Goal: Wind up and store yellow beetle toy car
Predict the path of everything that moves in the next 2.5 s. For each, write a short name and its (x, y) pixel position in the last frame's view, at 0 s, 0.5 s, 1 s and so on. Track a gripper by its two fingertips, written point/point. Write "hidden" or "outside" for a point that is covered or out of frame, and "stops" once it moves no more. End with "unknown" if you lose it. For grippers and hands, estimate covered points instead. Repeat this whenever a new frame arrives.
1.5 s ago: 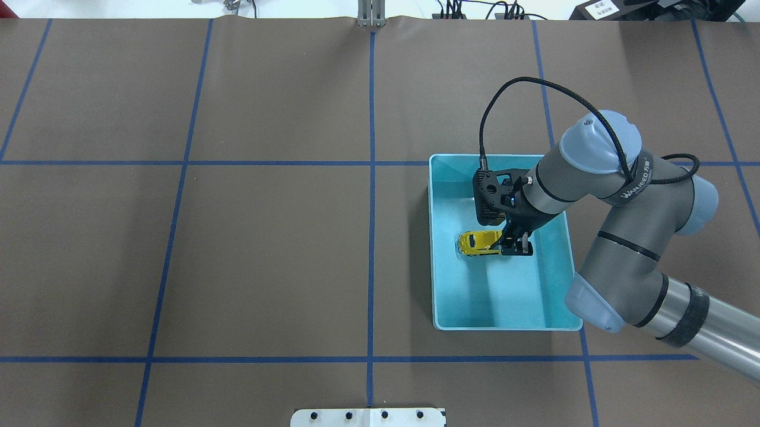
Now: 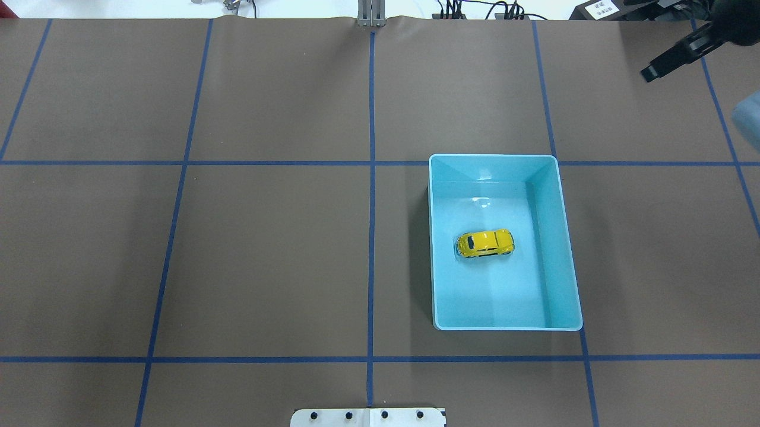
robot's right gripper: (650, 78)/(691, 55) outside outside stops

